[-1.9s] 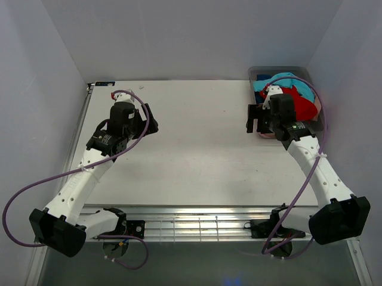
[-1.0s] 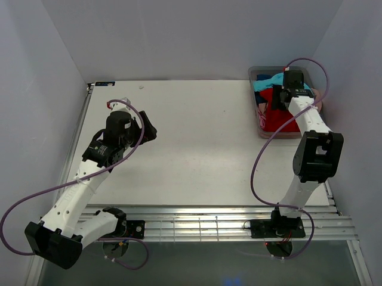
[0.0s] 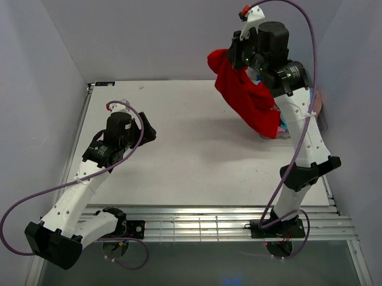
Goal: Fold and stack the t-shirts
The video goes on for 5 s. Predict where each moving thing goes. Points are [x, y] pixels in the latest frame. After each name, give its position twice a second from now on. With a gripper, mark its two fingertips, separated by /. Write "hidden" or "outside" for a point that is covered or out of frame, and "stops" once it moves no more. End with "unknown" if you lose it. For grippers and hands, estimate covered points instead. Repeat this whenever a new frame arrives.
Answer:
red t-shirt: [248, 97] [218, 130] [202, 148] [202, 148] [202, 148] [202, 148] [202, 148] [202, 148] [200, 148] [168, 123] [179, 154]
robot's left gripper: [136, 138]/[155, 131] [135, 138]/[154, 131] [147, 146]/[163, 141] [142, 144]/[160, 137] [138, 149]/[156, 141] [135, 149]/[153, 141] [134, 152]/[152, 143] [129, 154]/[147, 145] [128, 154]/[146, 144] [127, 143]/[145, 133] [149, 143]/[165, 134]
robot's right gripper: [229, 53]/[229, 53] [229, 110]/[229, 110] [226, 141]/[238, 138] [177, 147]/[185, 142] [162, 143]/[170, 138] [170, 139]/[170, 139] [163, 139]/[174, 130] [166, 142]/[171, 138] [168, 132]/[168, 132] [200, 115]/[200, 115] [211, 160]/[223, 153]

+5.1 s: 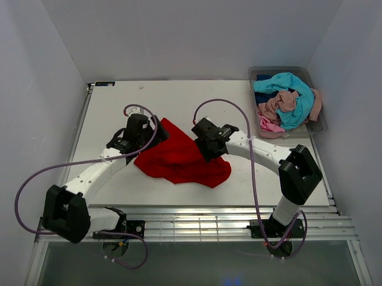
red t-shirt: [180, 159] [180, 159] [180, 159] [176, 156] [177, 157] [178, 158] [182, 161] [187, 164] [191, 166] stops
robot's left gripper: [153, 142]/[169, 134] [164, 135]/[181, 130] [168, 145]/[175, 143] [154, 151]/[154, 151] [145, 155]/[145, 155] [159, 153]/[159, 153] [154, 157]/[154, 157] [143, 177]/[143, 177] [159, 142]/[164, 139] [181, 128]/[193, 126] [190, 131]/[198, 131]
robot's right gripper: [211, 157]/[223, 150] [218, 159]/[227, 155] [219, 162]/[219, 162] [235, 152]/[235, 152] [241, 148]/[241, 148] [246, 150]/[246, 150] [248, 132]/[248, 132] [263, 121]/[263, 121] [260, 146]/[260, 146] [253, 149]/[253, 149] [251, 151]/[251, 151]

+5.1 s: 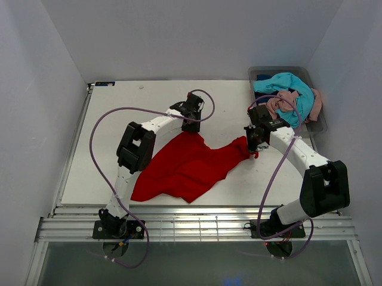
red t-shirt: [190, 167] [189, 166] [184, 152] [183, 95] [200, 95] [199, 123] [197, 110] [199, 76] [195, 119] [190, 136] [190, 136]
robot's left gripper: [190, 131]/[197, 131] [189, 130]/[189, 130] [148, 108]/[148, 108] [123, 60]/[123, 60] [101, 53]/[101, 53] [131, 67]/[131, 67] [135, 49]/[135, 49] [127, 69]/[127, 69] [132, 127]/[132, 127] [125, 135]/[128, 133] [134, 138]/[143, 132]
robot's right gripper: [251, 151]/[251, 151] [251, 154]/[251, 154] [247, 126]/[247, 126] [255, 80]/[255, 80] [275, 54]/[275, 54] [263, 59]/[263, 59] [245, 66]/[245, 66] [256, 63]/[256, 63] [239, 141]/[239, 141] [231, 170]/[238, 169] [227, 161]/[231, 160]

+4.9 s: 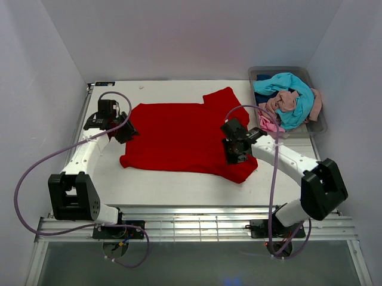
red t-shirt: [190, 136] [190, 136] [190, 136] [190, 136] [190, 136] [190, 136] [190, 136] [191, 138] [195, 146] [198, 149] [198, 149]
robot's left gripper: [133, 138]/[140, 133] [137, 139]/[147, 132] [139, 144]/[149, 138] [139, 144]/[148, 138] [139, 147]/[150, 140] [137, 146]/[149, 137] [137, 146]/[149, 138] [137, 146]/[149, 138] [139, 145]/[151, 137] stops
robot's right gripper: [228, 163]/[233, 162] [220, 148]/[224, 147] [218, 152]/[223, 151] [222, 158]/[222, 158] [219, 153]/[223, 152] [216, 157]/[222, 156] [217, 157]/[221, 156] [221, 153]/[221, 153] [225, 166]/[226, 165] [224, 173]/[228, 172] [225, 175]/[230, 174]

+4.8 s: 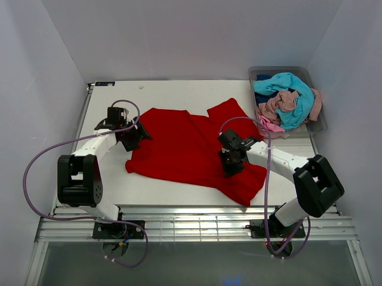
red t-shirt: [198, 149] [199, 150] [200, 151] [202, 164] [202, 164] [202, 164] [202, 158] [199, 138] [198, 128] stops
robot's left gripper: [141, 146]/[152, 138] [141, 146]/[152, 138] [141, 147]/[152, 138] [141, 148]/[152, 139] [158, 142]/[158, 142] [158, 145]/[158, 145] [155, 142]/[155, 142] [152, 127]/[152, 127] [144, 115]/[155, 109] [136, 129]/[141, 126] [130, 142]/[140, 137]
robot's right gripper: [225, 176]/[229, 174] [228, 175]/[228, 175] [222, 192]/[222, 192] [218, 220]/[226, 215] [229, 186]/[229, 186] [235, 159]/[235, 159] [236, 146]/[236, 146] [230, 122]/[230, 122] [223, 114]/[234, 114] [220, 122]/[225, 121] [224, 146]/[230, 145]

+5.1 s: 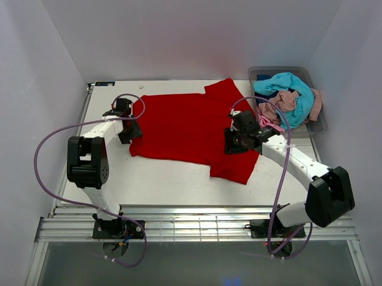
robot's left gripper: [130, 142]/[140, 138] [129, 147]/[138, 143] [133, 150]/[133, 150] [130, 138]/[130, 138] [126, 158]/[139, 152] [127, 152]/[138, 147] [130, 151]/[137, 148] [133, 149]/[134, 148] [133, 149]/[134, 148] [132, 148]/[134, 147] [125, 148]/[135, 144]
robot's right gripper: [225, 152]/[231, 151] [226, 157]/[233, 156] [228, 161]/[235, 161] [235, 168]/[243, 167] [237, 174]/[250, 174] [238, 174]/[251, 174] [240, 176]/[253, 176] [240, 175]/[246, 175] [243, 173]/[246, 173] [245, 169]/[245, 169] [252, 170]/[252, 170]

